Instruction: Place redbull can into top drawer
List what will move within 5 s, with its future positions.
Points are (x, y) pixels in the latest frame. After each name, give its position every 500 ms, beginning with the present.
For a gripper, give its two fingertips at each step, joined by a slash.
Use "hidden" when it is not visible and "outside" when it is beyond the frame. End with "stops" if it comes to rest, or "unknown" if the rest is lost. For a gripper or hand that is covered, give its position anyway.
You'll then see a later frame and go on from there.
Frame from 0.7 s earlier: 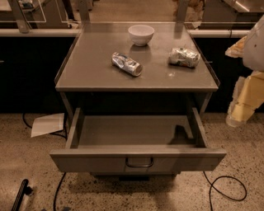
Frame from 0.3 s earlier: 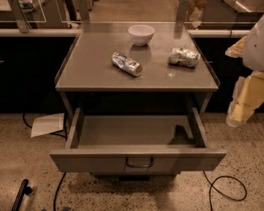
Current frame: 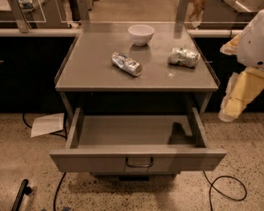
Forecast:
robot gripper: (225, 118)/(221, 50) (184, 87)/(188, 33) (147, 64)/(156, 19) (133, 62)/(144, 23) (128, 63)/(139, 29) (126, 66)/(138, 38) (122, 70)/(133, 47) (119, 72)/(132, 50) (120, 72)/(131, 53) (123, 70)/(130, 56) (126, 69)/(132, 57)

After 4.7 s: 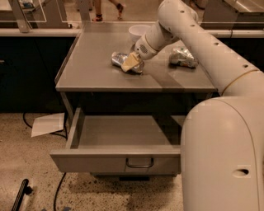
silver and blue Red Bull can: (127, 63) (130, 62) (133, 62) (134, 62) (139, 73) (144, 84) (144, 87) (146, 105) (151, 123) (150, 127) (150, 129)
robot gripper: (124, 69)/(130, 57) (127, 70)/(133, 56) (130, 70)/(135, 56) (131, 71)/(137, 56) (136, 82)/(142, 68) (141, 94)/(146, 81) (139, 96)/(145, 83) (141, 113)/(148, 103) (144, 129)/(151, 121) (144, 133)/(151, 125) (144, 134)/(151, 127)

